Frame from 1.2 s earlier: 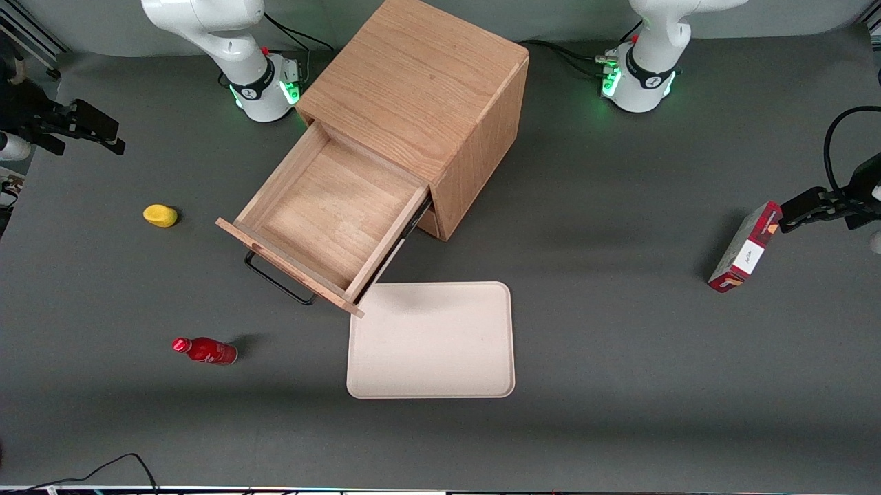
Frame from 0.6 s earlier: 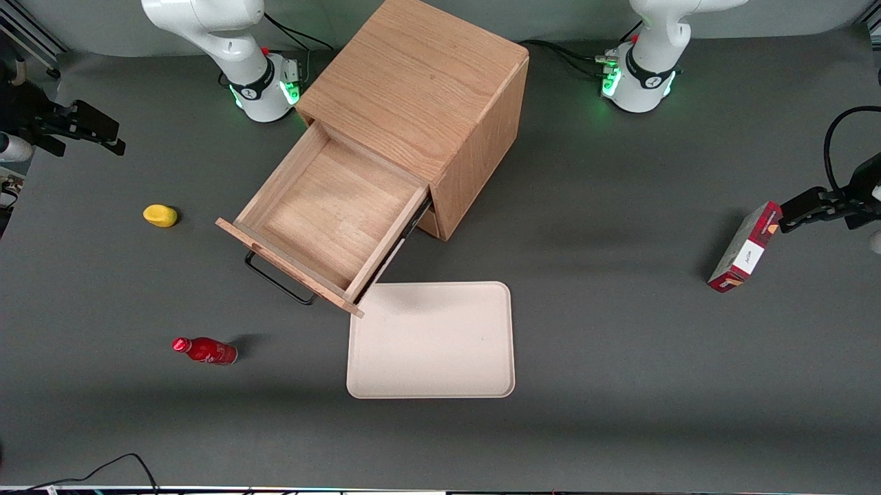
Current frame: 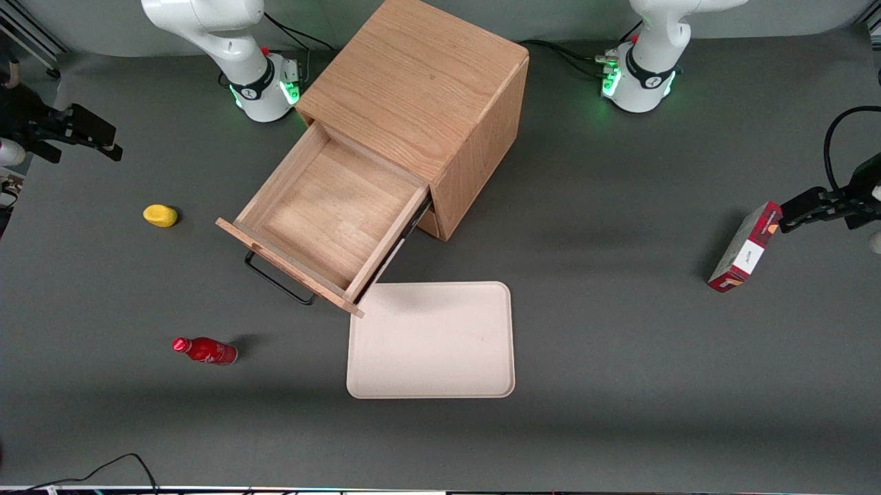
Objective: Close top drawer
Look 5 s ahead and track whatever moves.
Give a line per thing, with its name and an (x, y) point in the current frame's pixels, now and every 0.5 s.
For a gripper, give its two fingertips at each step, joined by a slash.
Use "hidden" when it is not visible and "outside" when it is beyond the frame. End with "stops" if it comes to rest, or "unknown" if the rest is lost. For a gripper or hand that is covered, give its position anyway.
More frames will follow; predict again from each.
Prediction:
wooden top drawer: (332, 216) (332, 216) (332, 216) (332, 216) (332, 216) (332, 216) (332, 216) (332, 216) (332, 216) (333, 214) (343, 202)
gripper: (63, 159)/(119, 156) (86, 210)/(143, 202) (131, 256)/(187, 243) (173, 259)/(221, 224) (189, 280)/(220, 233) (203, 290)/(231, 246) (227, 308)/(252, 268) (243, 314)/(268, 277) (257, 309)/(281, 275) (261, 309)/(285, 276) (267, 300)/(291, 269)

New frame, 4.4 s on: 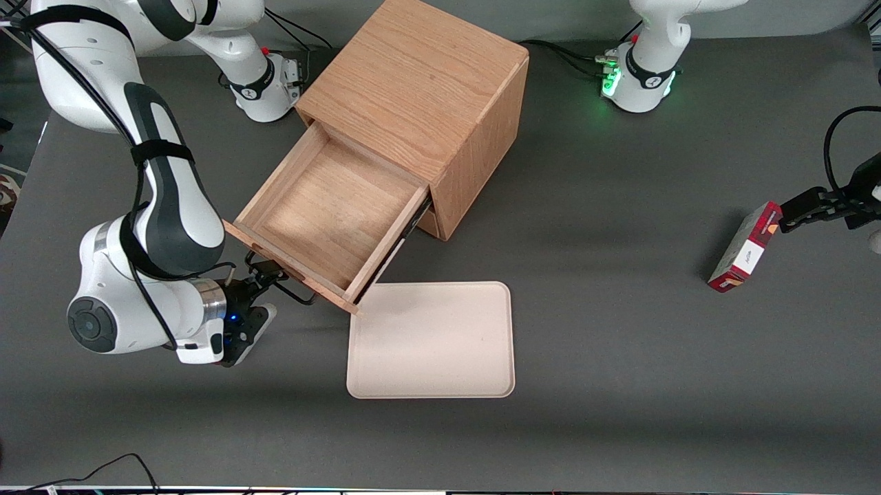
wooden top drawer: (332, 216) (341, 204) (351, 191) (360, 179) (370, 167) (380, 154) (389, 142) (399, 130) (406, 121) stops
gripper: (261, 309)/(285, 276) (266, 303)/(291, 272) (277, 280)/(302, 252) (288, 258)/(313, 230) (295, 240)/(321, 213) (308, 230)/(334, 203) (322, 211)/(349, 185) (334, 190)/(362, 165) (335, 190)/(364, 165) (292, 197)/(327, 167) (171, 132)/(229, 124)

